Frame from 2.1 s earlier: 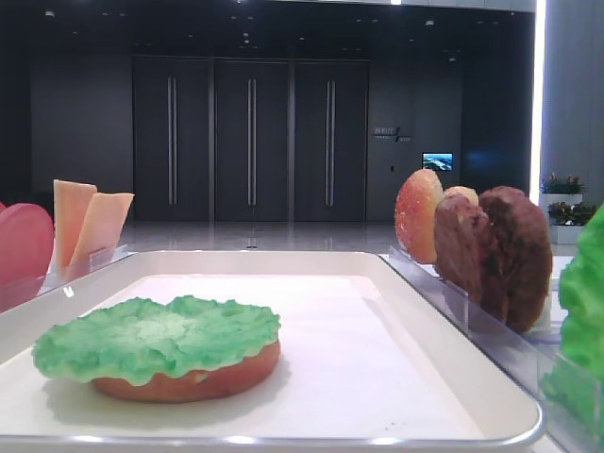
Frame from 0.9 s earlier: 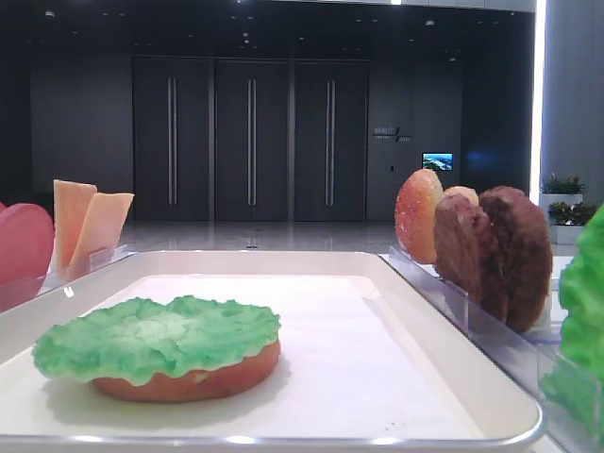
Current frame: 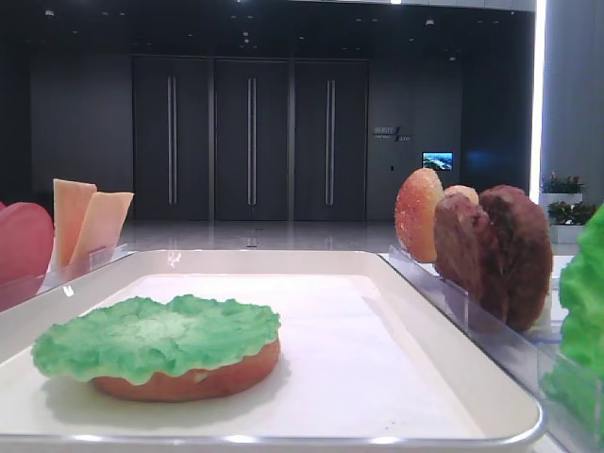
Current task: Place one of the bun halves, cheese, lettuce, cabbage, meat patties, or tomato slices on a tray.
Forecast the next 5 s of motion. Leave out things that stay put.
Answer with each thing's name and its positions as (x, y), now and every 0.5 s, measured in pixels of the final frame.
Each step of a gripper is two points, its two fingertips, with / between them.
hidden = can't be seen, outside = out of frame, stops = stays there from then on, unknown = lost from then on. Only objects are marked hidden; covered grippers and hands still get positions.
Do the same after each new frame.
red tomato slice: (17, 258) (17, 258) (17, 258) (15, 258) (13, 259) (16, 260) (38, 211) (42, 144) (0, 103) (40, 117) (200, 110)
black robot gripper: outside outside (61, 179)/(0, 179) (64, 237)/(0, 234) (56, 256)/(0, 250) (33, 251)/(4, 246) (57, 189)/(30, 185) (68, 130)/(42, 127) outside outside (191, 76)/(164, 97)

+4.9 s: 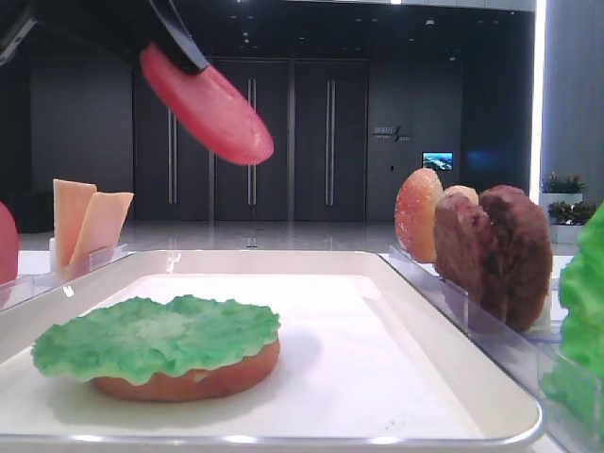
red tomato slice: (207, 103) (167, 148) (164, 226) (170, 289) (160, 303) (158, 307) (153, 319) (150, 329) stops
black robot gripper: (199, 69)/(173, 89) (149, 114)/(123, 141) (148, 187)/(121, 213) (154, 250)/(124, 277) (167, 237)/(107, 298) (173, 219)/(96, 301) (143, 211)/(74, 283) (101, 142)/(35, 183) outside outside outside

